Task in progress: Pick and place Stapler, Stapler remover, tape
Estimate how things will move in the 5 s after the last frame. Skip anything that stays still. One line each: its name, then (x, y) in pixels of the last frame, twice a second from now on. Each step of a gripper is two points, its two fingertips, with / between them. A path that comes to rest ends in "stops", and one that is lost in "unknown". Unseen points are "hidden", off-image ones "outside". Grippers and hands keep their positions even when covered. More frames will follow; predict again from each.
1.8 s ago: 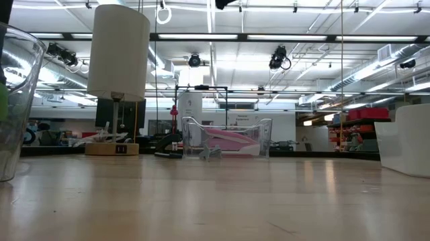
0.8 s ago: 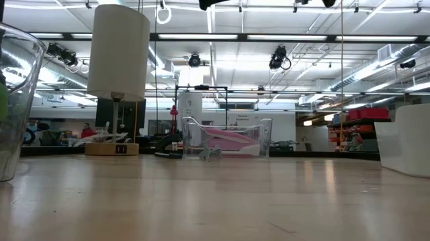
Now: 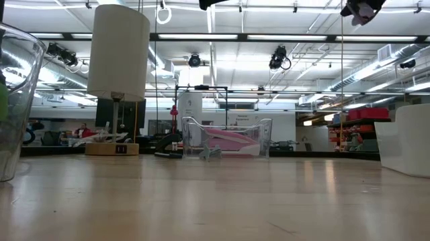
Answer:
pink staple remover: (363, 12) (386, 38) (404, 58) hidden hidden hidden hidden hidden hidden hidden hidden
robot's left gripper: outside outside outside outside outside outside outside (237, 12)/outside (232, 58)/(229, 48) (218, 108)/(212, 107) (211, 125)/(202, 129)
robot's right gripper: (347, 6)/(343, 12) (361, 24)/(356, 29) (393, 64)/(387, 70) outside/(424, 108) outside outside outside/(426, 109) outside/(341, 14) outside outside outside

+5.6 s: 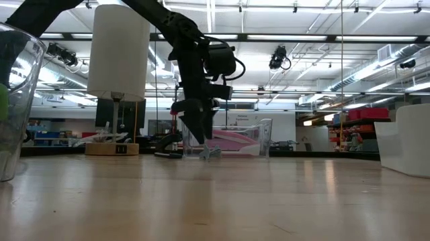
grey staple remover: (210, 153) (210, 153) (210, 153) (207, 153) (206, 153) (212, 142) (252, 80) (272, 11) hidden hidden hidden
robot's left gripper: (209, 138)/(202, 142) (213, 144)/(206, 148) (208, 148)/(204, 151) (206, 149)/(205, 150) (204, 150)/(204, 150) (213, 140)/(213, 140) (247, 76)/(247, 76) (266, 7)/(266, 7) outside outside outside

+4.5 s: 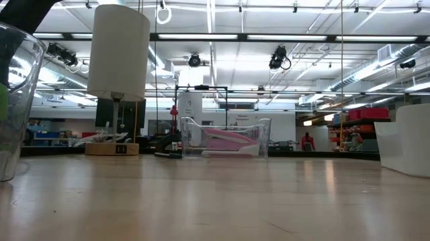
grey staple remover: hidden hidden hidden hidden hidden hidden hidden (347, 14) (384, 64) (414, 97) hidden
robot's left gripper: outside outside outside outside outside outside outside outside (244, 8)/(243, 1) (244, 19)/(243, 13) (244, 19)/(243, 13)
robot's right gripper: outside outside outside outside outside outside outside outside (375, 60)/(375, 60) (422, 93)/(422, 93) (429, 101)/(426, 103)

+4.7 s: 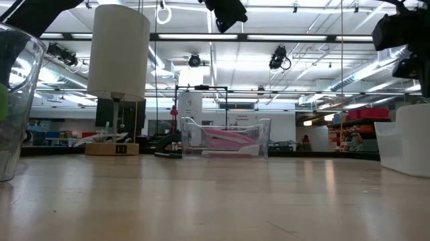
robot's left gripper: (244, 19)/(243, 13) (244, 19)/(243, 13) (245, 16)/(244, 10) (247, 11)/(247, 5) (250, 8)/(250, 1) (253, 7)/(253, 0) (256, 8)/(256, 1) (256, 7)/(257, 2) (259, 6)/(259, 5) outside outside
robot's right gripper: outside outside/(426, 104) (353, 65)/(352, 65) (318, 20)/(318, 20) (323, 23)/(323, 23) (331, 55)/(331, 55) (330, 61)/(330, 61) stops

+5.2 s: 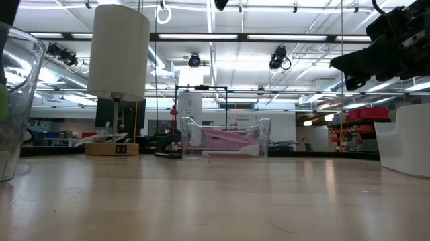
black stapler: (169, 147) (169, 147) (169, 147) (169, 147) (169, 147) (169, 147) (168, 147) (167, 147) (166, 146) (165, 146) (169, 137)
robot's left gripper: outside (203, 37)/(202, 36) (166, 76)/(161, 75) (166, 89)/(152, 90) (173, 98)/(160, 106) (178, 119)/(158, 130) (181, 133)/(162, 144) (180, 139)/(164, 148) (177, 140)/(168, 146) (177, 141)/(169, 146) (180, 129)/(173, 134)

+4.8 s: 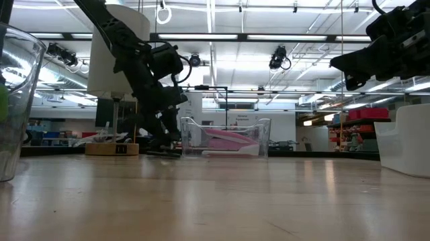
black stapler: (164, 145) (177, 124) (190, 103) (200, 97) (208, 95) (218, 92) (229, 94) (226, 122) (226, 135) (226, 146) (226, 146)
robot's left gripper: (177, 139)/(169, 144) (185, 116)/(179, 120) (202, 91)/(198, 94) (206, 84)/(203, 87) (215, 72)/(215, 74) (222, 76)/(223, 77) (234, 80)/(236, 81) (233, 112)/(234, 114) (232, 116)/(233, 118) (231, 114)/(232, 117) (232, 94)/(233, 95)

